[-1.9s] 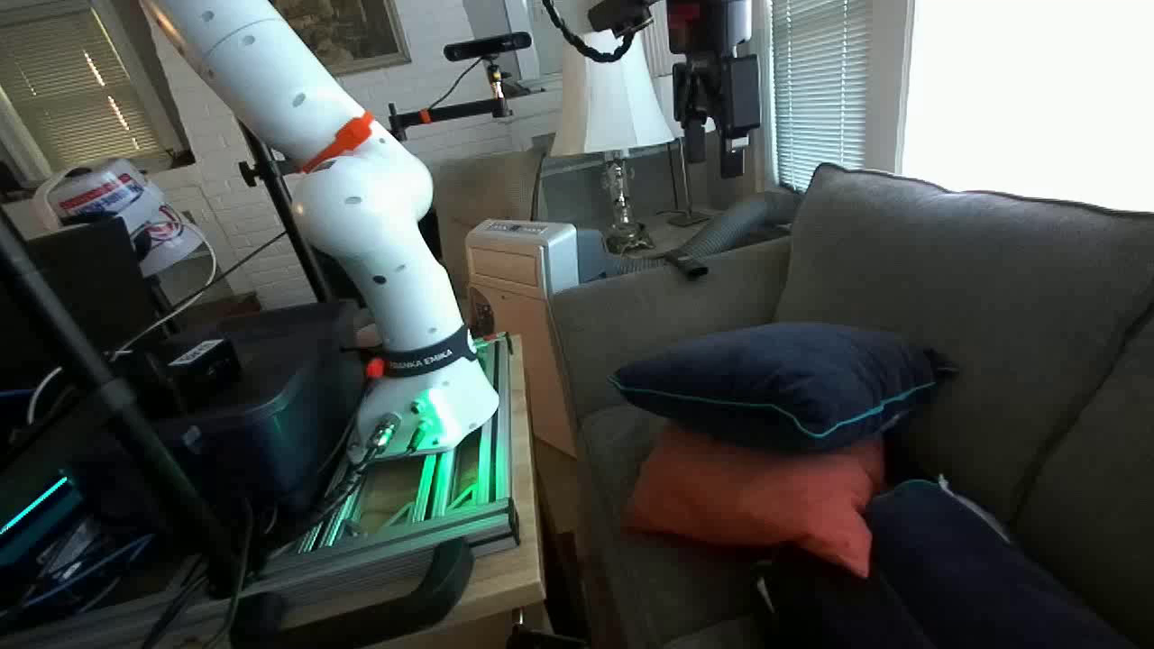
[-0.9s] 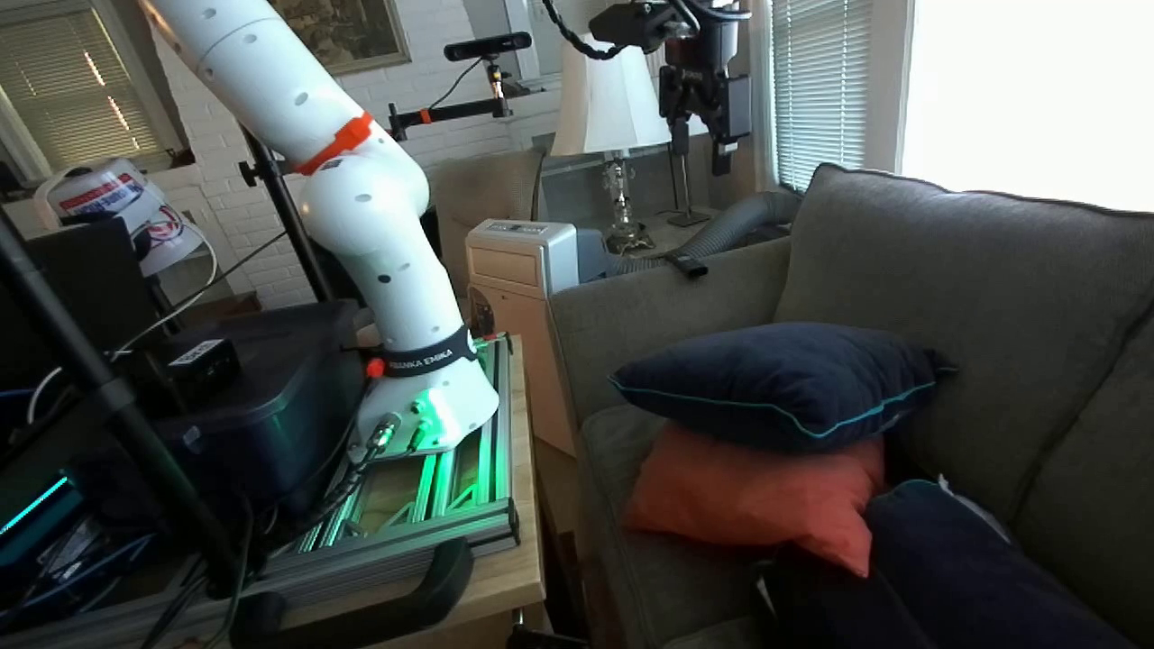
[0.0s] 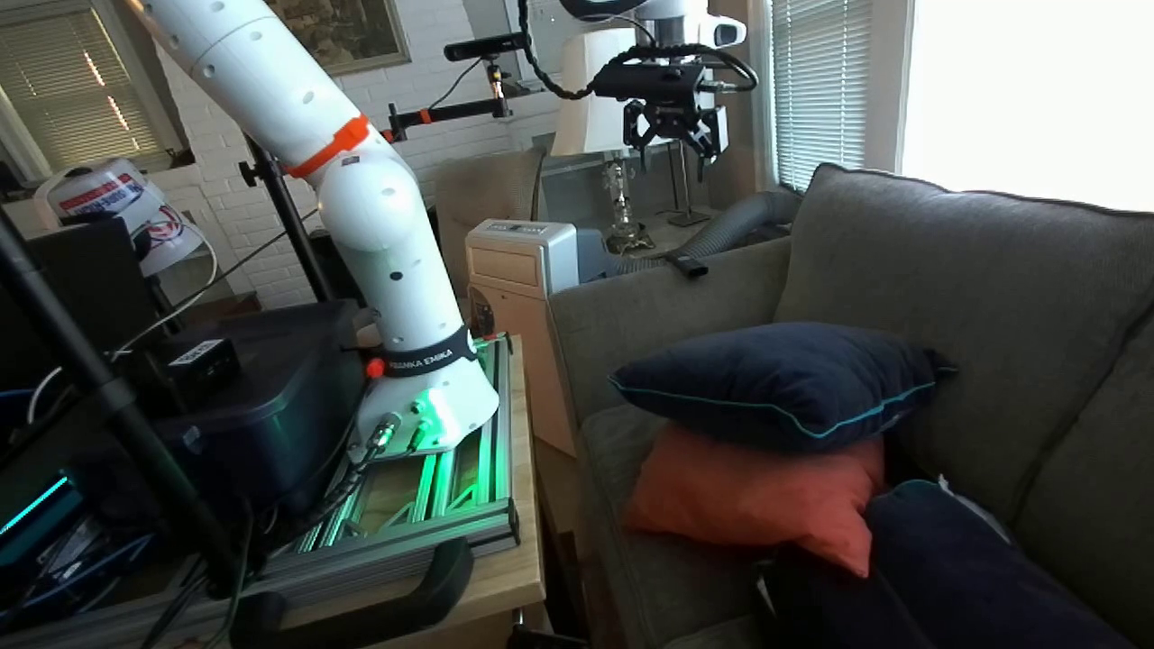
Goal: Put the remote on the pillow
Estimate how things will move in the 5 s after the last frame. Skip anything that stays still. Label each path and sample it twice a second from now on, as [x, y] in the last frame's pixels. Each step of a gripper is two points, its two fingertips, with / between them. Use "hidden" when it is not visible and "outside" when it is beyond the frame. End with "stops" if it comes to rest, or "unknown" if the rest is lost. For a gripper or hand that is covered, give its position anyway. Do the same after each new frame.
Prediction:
gripper: [701, 181]/[649, 174] [702, 179]/[650, 173] [692, 174]/[642, 175] [670, 188]/[625, 193] [673, 186]/[627, 191] [667, 185]/[624, 191] [650, 190]/[611, 198] [649, 193]/[610, 201] [665, 208]/[625, 212] [665, 234]/[627, 234] [664, 238]/[628, 240]

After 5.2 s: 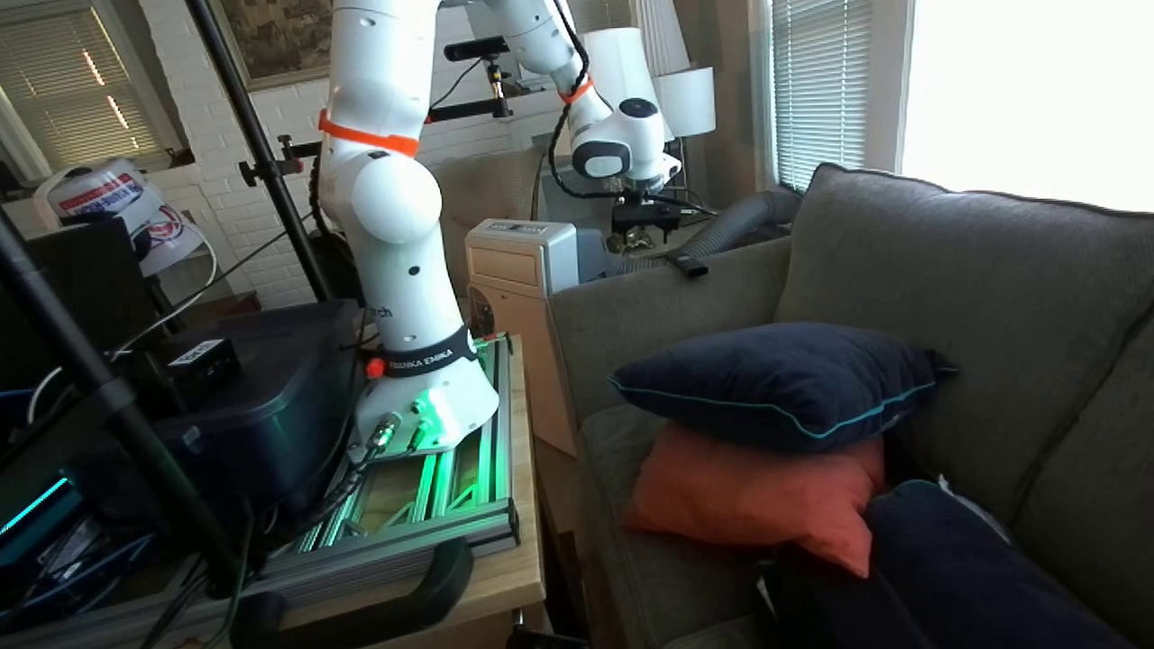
gripper: [663, 240]/[627, 243] [665, 241]/[629, 243] [674, 248]/[639, 250] [677, 250]/[643, 254] [678, 252]/[645, 257] [678, 250]/[645, 256] [676, 253]/[643, 258] [679, 257]/[647, 264] [691, 251]/[659, 260] [695, 258]/[664, 267] [699, 257]/[668, 268]

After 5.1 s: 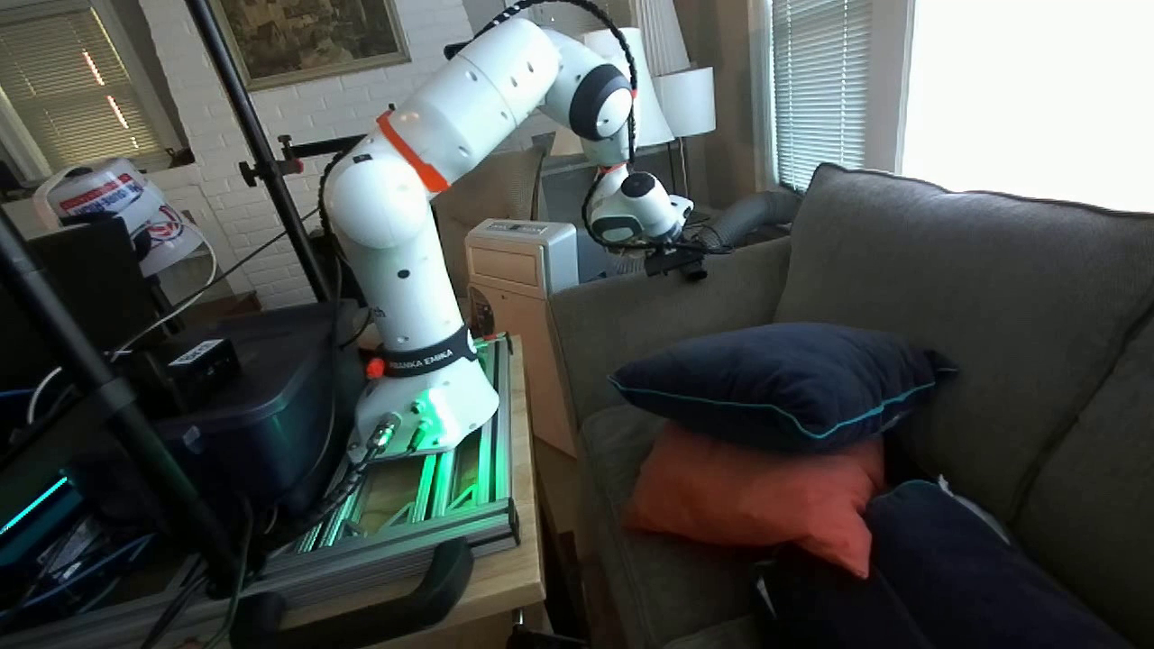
black remote control: [689, 269] [688, 271] [682, 269] [680, 268] [690, 269] [707, 284] [720, 297] [734, 308] [747, 317] [743, 334] [745, 342]
gripper: [699, 260]/[668, 271] [702, 266]/[670, 273] [692, 270]/[670, 272] [691, 270]/[672, 272] [703, 272]/[684, 273] [710, 291]/[691, 289] [716, 304]/[698, 300] [725, 317]/[709, 313] [730, 326]/[716, 322] [720, 342]/[710, 337] [725, 351]/[716, 344]

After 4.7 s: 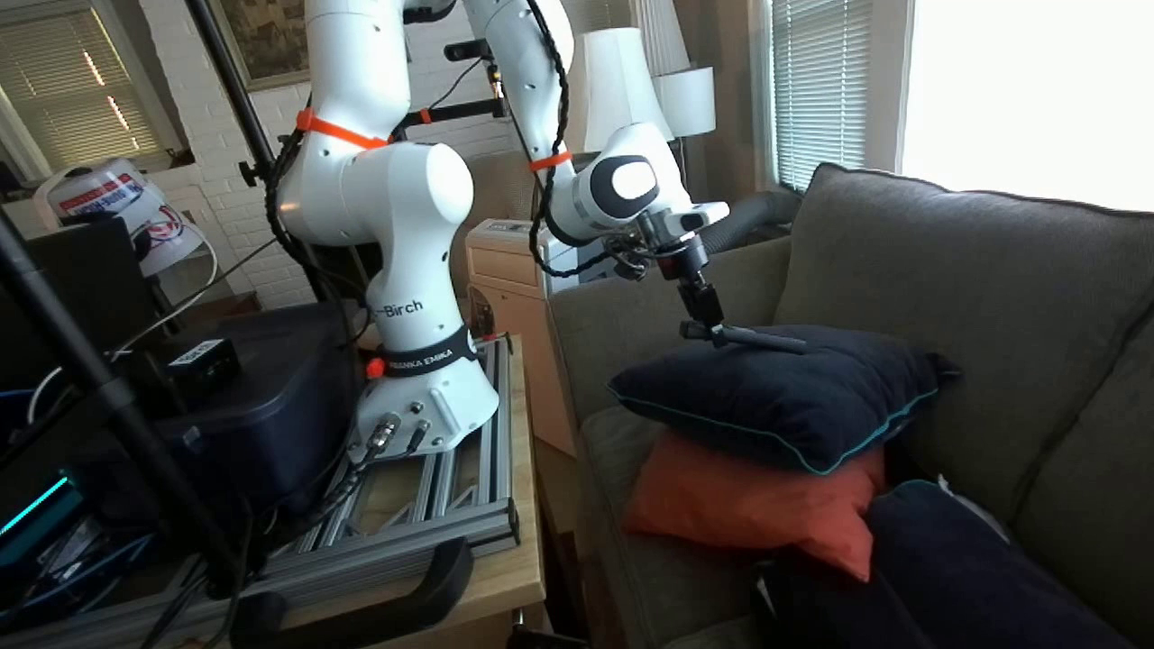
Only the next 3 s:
gripper: [720, 346]/[710, 340] [728, 360]/[719, 352] [735, 374]/[720, 358] [753, 352]/[740, 335] [762, 317]/[750, 296] [748, 297]/[738, 275] [720, 293]/[709, 273]

